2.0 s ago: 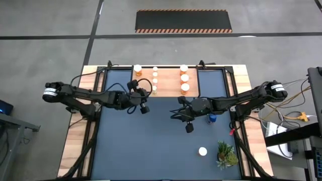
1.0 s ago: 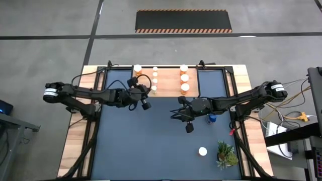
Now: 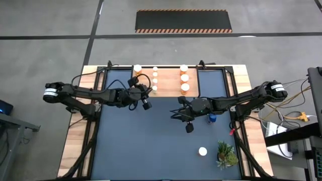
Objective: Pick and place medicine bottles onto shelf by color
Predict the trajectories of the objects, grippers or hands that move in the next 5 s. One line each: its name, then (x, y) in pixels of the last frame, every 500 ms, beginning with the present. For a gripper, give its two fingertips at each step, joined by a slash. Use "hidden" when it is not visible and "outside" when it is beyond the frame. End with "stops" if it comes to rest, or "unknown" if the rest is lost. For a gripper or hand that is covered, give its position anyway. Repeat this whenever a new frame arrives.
robot's left gripper: (152, 88)/(152, 89) (152, 88)/(152, 88) (151, 90)/(151, 90) (152, 90)/(152, 90) (152, 90)/(152, 90) (153, 90)/(153, 90) (152, 96)/(153, 96) (148, 106)/(148, 106) (146, 106)/(146, 106) (145, 106)/(145, 106) (139, 103)/(139, 103)
robot's right gripper: (171, 117)/(171, 117) (171, 117)/(171, 117) (171, 117)/(171, 117) (171, 117)/(171, 117) (171, 117)/(171, 117) (171, 117)/(171, 117) (171, 117)/(171, 117) (173, 119)/(173, 119) (186, 122)/(186, 122) (209, 117)/(209, 117) (212, 118)/(218, 114)

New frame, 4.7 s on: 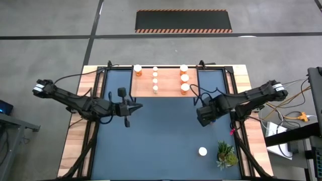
blue-lidded jar: hidden hidden hidden hidden (208, 122) (198, 123) (179, 122) (171, 114) (170, 103) (169, 92) (168, 88)
robot's left gripper: (143, 105)/(143, 105) (138, 102)/(138, 102) (139, 103)/(139, 103) (139, 103)/(139, 104) (139, 103)/(139, 104) (139, 104)/(139, 104) (139, 104)/(139, 105) (137, 104)/(137, 104) stops
robot's right gripper: (210, 116)/(212, 115) (211, 118)/(219, 113) (208, 118)/(218, 113) (209, 118)/(218, 114) (210, 119)/(214, 116) (199, 126)/(202, 121) (180, 127)/(180, 120) (167, 112)/(166, 106) (167, 97)/(166, 91) (168, 90)/(168, 84) (169, 90)/(168, 84)

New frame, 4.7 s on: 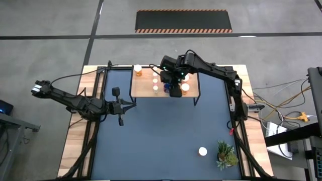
robot's right gripper: (169, 89)/(168, 84) (167, 90)/(167, 83) (167, 90)/(167, 83) (167, 89)/(167, 83) (167, 90)/(167, 83) (167, 88)/(169, 80) (171, 118)/(170, 109) (178, 136)/(181, 128) (196, 152)/(201, 146) (200, 155)/(204, 148) (201, 155)/(205, 148)

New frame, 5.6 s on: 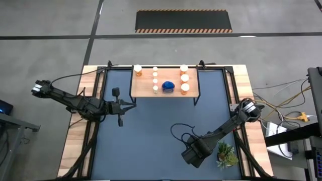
robot's left gripper: (137, 105)/(137, 105) (137, 105)/(137, 105) (137, 105)/(137, 105) (137, 105)/(137, 106) (141, 122)/(141, 123) (146, 130)/(146, 130) (145, 133)/(145, 137) (146, 126)/(145, 136) (146, 127)/(146, 137) (146, 129)/(146, 134) (149, 122)/(149, 128)
robot's right gripper: (201, 156)/(207, 149) (201, 154)/(207, 146) (202, 154)/(205, 148) (178, 143)/(179, 137) (149, 131)/(149, 124) (151, 133)/(150, 126) (152, 133)/(150, 126) (151, 133)/(150, 126) (148, 133)/(147, 126) (148, 133)/(147, 125) (152, 129)/(149, 117)

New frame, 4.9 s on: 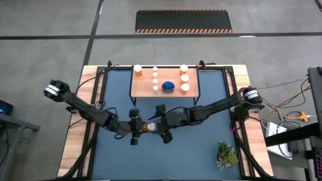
orange pill bottle with white cap: (148, 127) (150, 122) (150, 121) (150, 120) (151, 120) (157, 122) (157, 125) stops
robot's left gripper: (148, 125)/(148, 131) (152, 118)/(153, 124) (152, 116)/(153, 122) (152, 115)/(153, 121) (152, 113)/(154, 122) (148, 115)/(148, 124) (145, 113)/(146, 122) stops
robot's right gripper: (150, 130)/(148, 119) (154, 125)/(153, 113) (153, 125)/(152, 114) (151, 124)/(150, 115) (151, 123)/(150, 116) (158, 125)/(158, 119) (157, 129)/(158, 123) (156, 131)/(158, 124) (160, 132)/(161, 124) (154, 124)/(154, 124) (155, 122)/(155, 122)

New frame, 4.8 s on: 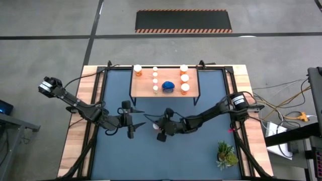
orange pill bottle with white cap: (157, 126) (157, 127) (156, 128) (156, 128) (156, 128) (156, 128) (156, 128) (156, 129) (154, 127) (144, 109) (140, 88)
robot's left gripper: (144, 113)/(145, 122) (144, 113)/(145, 122) (144, 113)/(145, 122) (146, 116)/(147, 125) (159, 122)/(160, 131) (157, 124)/(157, 132) (156, 121)/(157, 132) (158, 124)/(158, 134) (158, 125)/(159, 132) (146, 105)/(147, 113) (140, 82)/(143, 89)
robot's right gripper: (154, 122)/(154, 122) (155, 122)/(155, 122) (154, 125)/(154, 125) (162, 121)/(162, 121) (174, 119)/(174, 119) stops

